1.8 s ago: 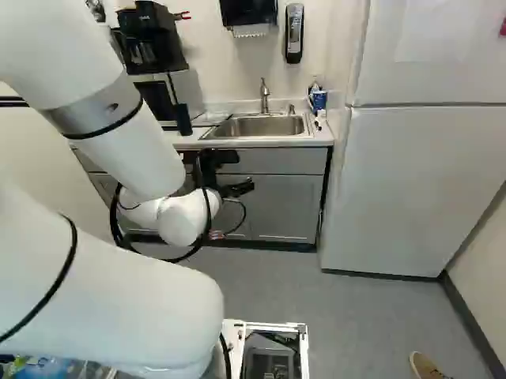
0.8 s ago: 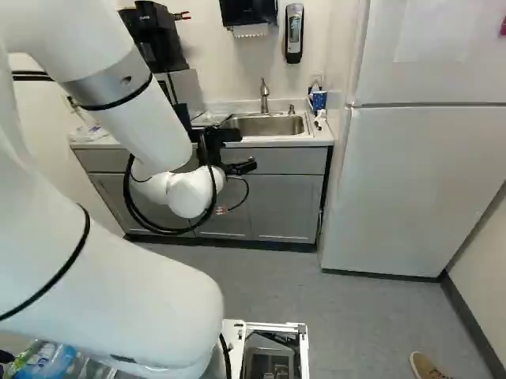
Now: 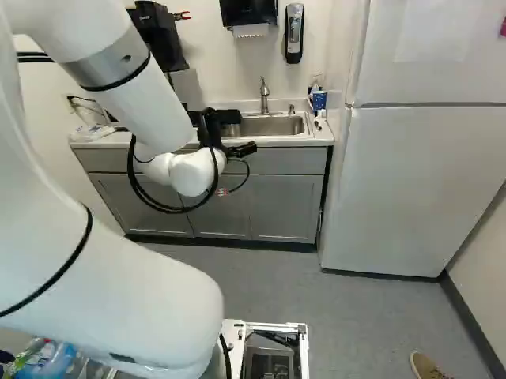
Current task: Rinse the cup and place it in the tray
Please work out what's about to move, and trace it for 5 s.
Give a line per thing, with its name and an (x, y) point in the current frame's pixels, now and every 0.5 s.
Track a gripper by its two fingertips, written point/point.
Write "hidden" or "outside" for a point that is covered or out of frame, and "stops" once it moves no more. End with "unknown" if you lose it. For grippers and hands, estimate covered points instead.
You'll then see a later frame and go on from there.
black robot gripper: (216, 148)/(255, 144) (215, 142)/(255, 140) (215, 137)/(255, 135) (215, 132)/(255, 130) (214, 127)/(255, 125) (214, 122)/(255, 120) (213, 118)/(255, 115) (213, 113)/(255, 110) (212, 108)/(254, 105) (212, 103)/(254, 100) (211, 97)/(253, 93)

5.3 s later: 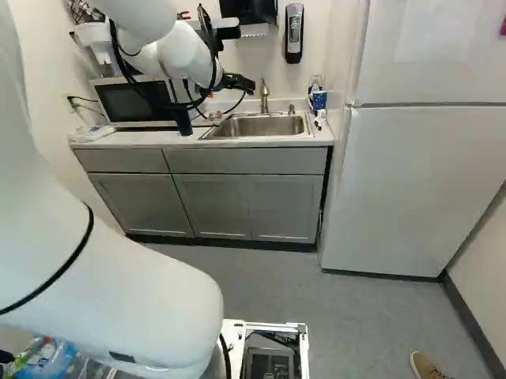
dark blue cup: (183, 119) (183, 119) (178, 121) (169, 123) (169, 125) (182, 126) (196, 127) (200, 129) stops
metal faucet handle: (263, 83) (264, 83) (262, 84) (256, 85) (262, 86) (282, 85) (305, 85) (316, 86) (324, 87) stops

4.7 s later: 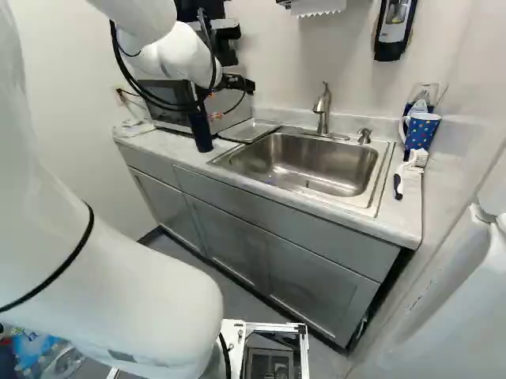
black robot gripper: (211, 95)/(253, 90) (221, 93)/(262, 89) (235, 91)/(275, 88) (249, 90)/(288, 87) (261, 89)/(300, 85) (274, 88)/(314, 84) (284, 87)/(324, 83) (289, 86)/(329, 83) (289, 85)/(328, 82) (293, 79)/(331, 76) (297, 77)/(335, 74)

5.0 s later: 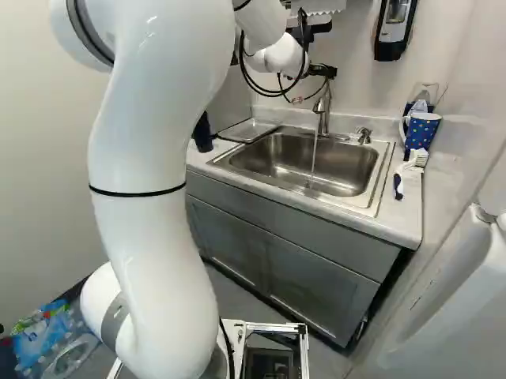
black robot gripper: (297, 77)/(335, 74) (292, 78)/(331, 75) (285, 81)/(325, 78) (274, 87)/(314, 85) (264, 93)/(303, 92) (262, 107)/(301, 108) (262, 123)/(300, 126) (266, 134)/(305, 137) (266, 135)/(306, 138) (263, 134)/(302, 137) (251, 132)/(290, 134)

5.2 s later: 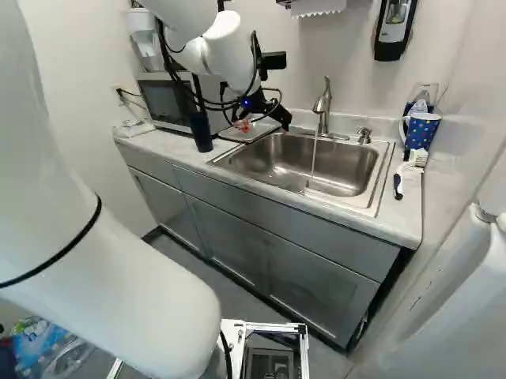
black robot gripper: (246, 131)/(285, 133) (232, 132)/(271, 133) (218, 133)/(258, 132) (205, 135)/(244, 132) (191, 135)/(231, 131) (184, 133)/(224, 128) (183, 128)/(224, 122) (183, 123)/(223, 117) (185, 125)/(224, 118) (186, 128)/(226, 121) (188, 131)/(226, 125)

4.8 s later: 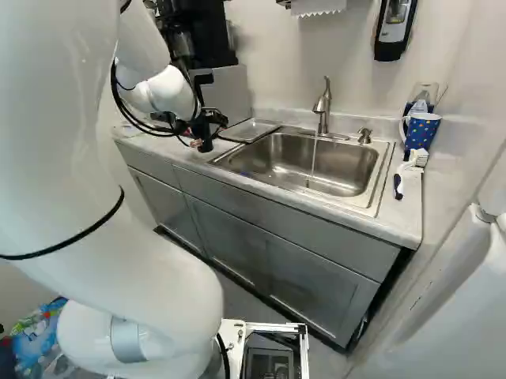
dark blue cup: (201, 131) (201, 131) (201, 131) (201, 131) (201, 131) (201, 131) (201, 131) (204, 127) (209, 121) (217, 115) (228, 111)
black robot gripper: (187, 130)/(226, 123) (189, 134)/(227, 128) (186, 131)/(223, 125) (181, 129)/(218, 122) (183, 128)/(219, 122) (185, 128)/(219, 122) (189, 128)/(214, 123) (193, 124)/(215, 120) (197, 118)/(219, 114) (205, 111)/(227, 108) (217, 107)/(239, 103)

